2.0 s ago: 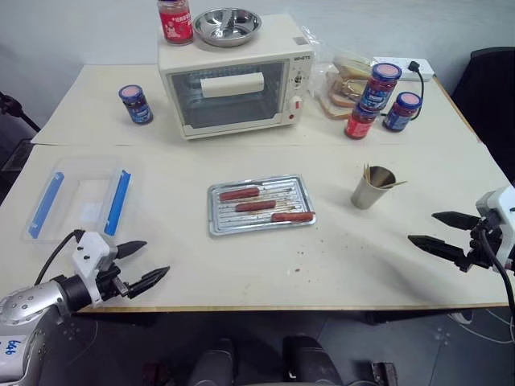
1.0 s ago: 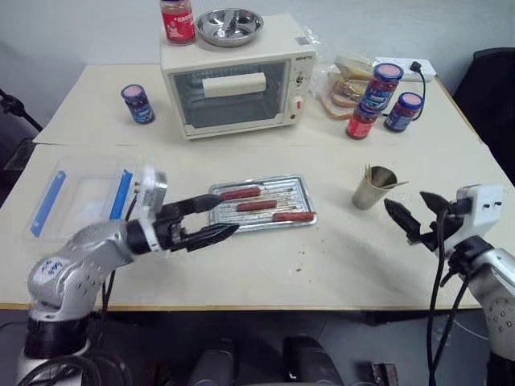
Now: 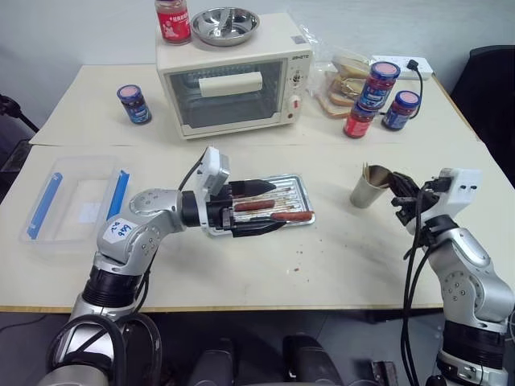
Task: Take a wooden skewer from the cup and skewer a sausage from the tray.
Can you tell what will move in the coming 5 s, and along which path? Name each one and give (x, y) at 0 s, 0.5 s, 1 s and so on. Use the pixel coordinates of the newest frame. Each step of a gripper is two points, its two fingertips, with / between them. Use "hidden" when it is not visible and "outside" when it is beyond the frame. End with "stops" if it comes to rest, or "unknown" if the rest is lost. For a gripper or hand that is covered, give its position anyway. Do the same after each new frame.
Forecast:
wooden skewer: (385, 187) (390, 171) (373, 159) (333, 159) (293, 160) (278, 162) stops
left gripper: (277, 187)/(287, 222) (272, 186)/(283, 222) (267, 182)/(278, 215) (269, 171)/(279, 198) (271, 160)/(280, 181) (276, 158)/(280, 169) (278, 162)/(284, 175) (276, 161)/(283, 166) (280, 157)/(283, 162) stops
right gripper: (387, 175)/(394, 172) (396, 158)/(401, 155) (394, 137)/(399, 133) (358, 135)/(362, 131) (323, 133)/(325, 130) (307, 135)/(311, 132) (305, 138)/(307, 135) (307, 135)/(310, 132) stops

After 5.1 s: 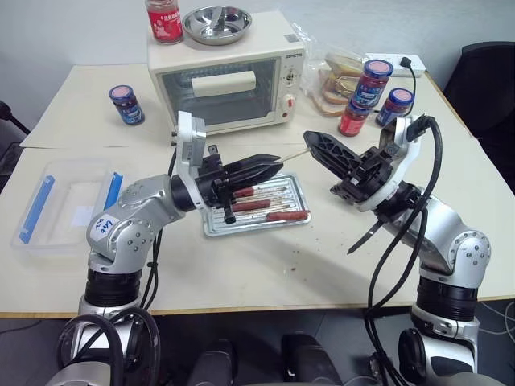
wooden skewer: (274, 162) (265, 165) (220, 193) (209, 214) (213, 215) (217, 211) (218, 207) (215, 200) (214, 201) (222, 201) (233, 200)
red sausage: (287, 216) (287, 216) (287, 216) (286, 216) (285, 216) (284, 215) (284, 214) (286, 211) (294, 204) (297, 198) (295, 193)
left gripper: (281, 158)/(284, 164) (266, 161)/(268, 168) (200, 195)/(202, 201) (190, 215)/(192, 221) (194, 215)/(196, 222) (199, 211)/(201, 217) (199, 207)/(201, 214) (196, 200)/(198, 207) (195, 198)/(196, 205) (202, 197)/(203, 205) (214, 196)/(215, 204)
right gripper: (303, 134)/(307, 131) (300, 147)/(305, 139) (283, 200)/(292, 188) (279, 229)/(282, 211) (281, 221)/(281, 203) (283, 220)/(285, 205) (281, 219)/(284, 207) (283, 216)/(286, 204) (291, 210)/(292, 198) (294, 204)/(294, 192) (292, 200)/(292, 187)

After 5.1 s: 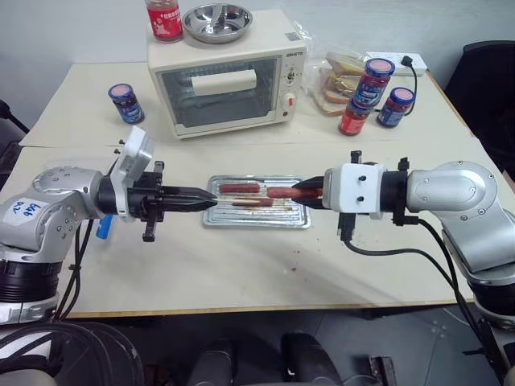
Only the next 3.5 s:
wooden skewer: (236, 200) (238, 197) (238, 195) (242, 194) (252, 193) (244, 191) (165, 185) (59, 193)
red sausage: (295, 192) (292, 195) (291, 195) (288, 195) (284, 193) (267, 189) (181, 177) (68, 180)
left gripper: (216, 196)/(217, 203) (218, 193)/(219, 200) (218, 190)/(218, 197) (222, 189)/(223, 196) (231, 188)/(233, 195) (224, 188)/(225, 195) (148, 193)/(152, 197) (49, 208)/(54, 211)
right gripper: (291, 199)/(291, 187) (289, 202)/(289, 189) (287, 202)/(287, 189) (285, 202)/(285, 188) (281, 204)/(280, 184) (280, 201)/(283, 168) (267, 193)/(276, 146) (256, 196)/(265, 148)

